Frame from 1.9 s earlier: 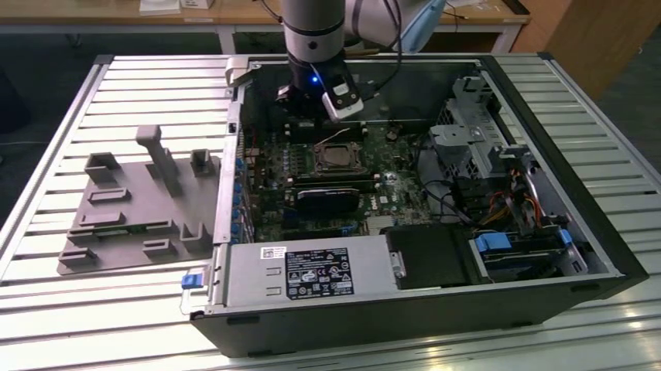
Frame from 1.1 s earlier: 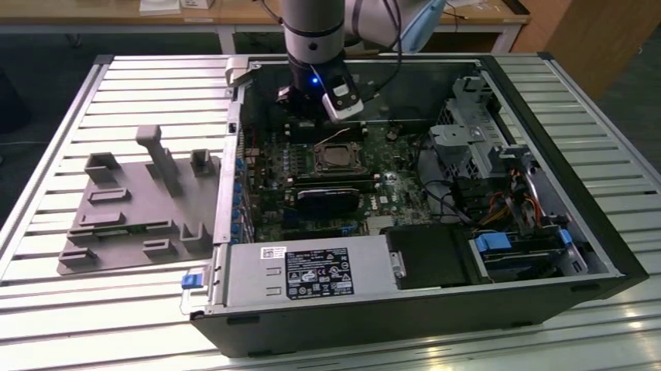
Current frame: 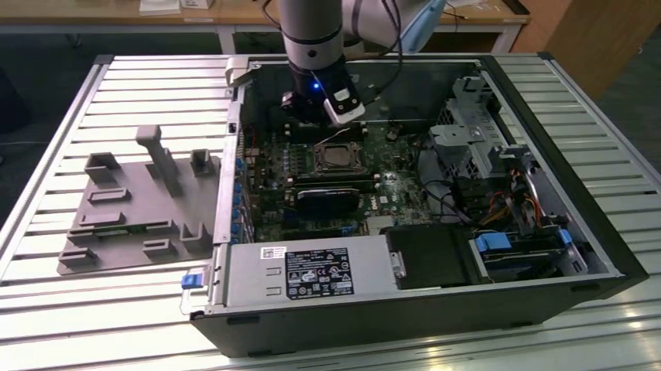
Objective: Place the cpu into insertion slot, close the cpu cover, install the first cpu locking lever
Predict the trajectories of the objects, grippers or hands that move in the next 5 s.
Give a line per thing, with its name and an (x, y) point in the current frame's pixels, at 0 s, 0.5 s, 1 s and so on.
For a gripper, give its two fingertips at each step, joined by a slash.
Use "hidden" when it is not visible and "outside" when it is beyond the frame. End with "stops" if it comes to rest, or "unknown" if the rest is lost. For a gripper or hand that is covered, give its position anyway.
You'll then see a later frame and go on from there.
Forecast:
gripper: (325, 138)/(325, 138) (329, 139)/(329, 139) (335, 139)/(335, 139) (336, 139)/(336, 139) (338, 139)/(338, 139) stops

